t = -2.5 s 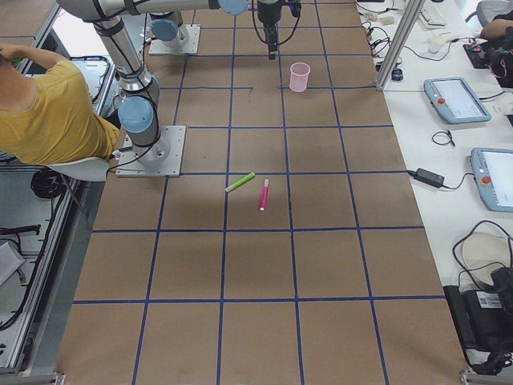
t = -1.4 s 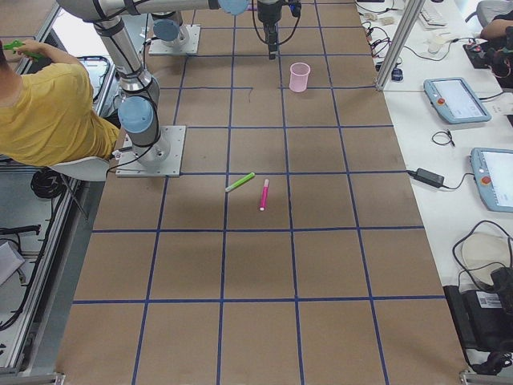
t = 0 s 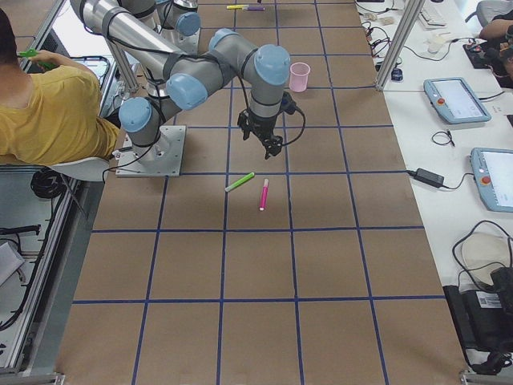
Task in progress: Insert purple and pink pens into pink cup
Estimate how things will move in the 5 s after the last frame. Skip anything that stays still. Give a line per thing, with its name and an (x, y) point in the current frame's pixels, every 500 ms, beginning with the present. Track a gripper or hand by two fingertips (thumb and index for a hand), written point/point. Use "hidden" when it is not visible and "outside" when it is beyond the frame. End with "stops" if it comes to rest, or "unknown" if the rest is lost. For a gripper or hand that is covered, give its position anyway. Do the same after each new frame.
pink pen: (264, 194) (264, 194) (264, 194) hidden hidden hidden hidden hidden hidden hidden (280, 98)
purple pen: (253, 8) (253, 8) (254, 8) (256, 6) (258, 4) (260, 2) (262, 2) (264, 2) hidden hidden hidden
robot's left gripper: (261, 0)/(258, 6) (259, 5)/(257, 10) (259, 9)/(257, 13) (258, 12)/(258, 13) (263, 8)/(263, 9) (266, 5)/(266, 6) (268, 5)/(268, 7) (269, 5)/(269, 6) (270, 4)/(269, 5) (271, 1)/(271, 2) outside/(273, 1)
robot's right gripper: (247, 142)/(268, 159) (251, 181)/(276, 187) (257, 197)/(281, 194) (251, 202)/(274, 200) (249, 200)/(269, 198) (253, 201)/(272, 199) (255, 203)/(273, 202) (261, 203)/(267, 203) (265, 199)/(270, 200) (273, 160)/(278, 161) (277, 105)/(281, 107)

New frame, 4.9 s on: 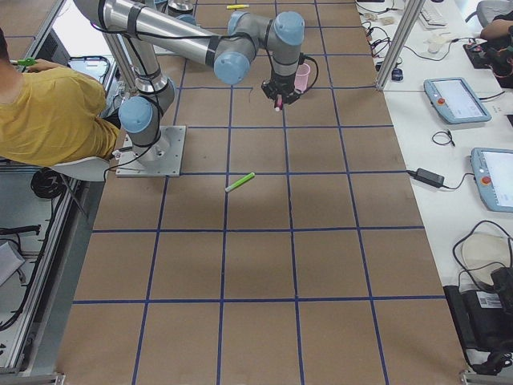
pink pen: (279, 100) (285, 86) (290, 73) (295, 64) (297, 67) (298, 72) (299, 77) stops
purple pen: hidden hidden hidden hidden hidden hidden (313, 6) (303, 10) (314, 18) (313, 36) (309, 53)
person's hand: (34, 67)/(25, 68) (34, 62)/(25, 62) (35, 58)/(26, 55) (35, 49)/(26, 45) (35, 30)/(25, 26) outside outside outside outside outside outside
robot's left gripper: outside/(272, 1) outside outside outside outside outside (286, 1)/(286, 2) (299, 6)/(300, 7) (317, 17)/(317, 17) (319, 32)/(320, 32) (315, 46)/(315, 47)
robot's right gripper: (276, 114)/(280, 116) (282, 76)/(286, 77) (288, 58)/(292, 59) (287, 59)/(290, 59) (290, 63)/(294, 63) (289, 61)/(299, 62) (292, 48)/(309, 52) (280, 55)/(291, 65) (276, 57)/(280, 72) stops

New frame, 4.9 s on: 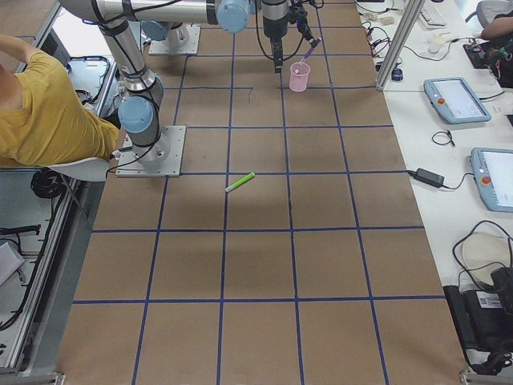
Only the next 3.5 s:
purple pen: (309, 51) (307, 58) (304, 65) (301, 72) stops
person's hand: outside outside outside (8, 40)/(1, 34) outside outside outside (4, 50)/(0, 45)
robot's left gripper: (316, 45)/(316, 46) (312, 49)/(313, 50) (310, 53)/(310, 55) (311, 47)/(311, 52) (303, 32)/(305, 39) (280, 7)/(282, 16) outside outside

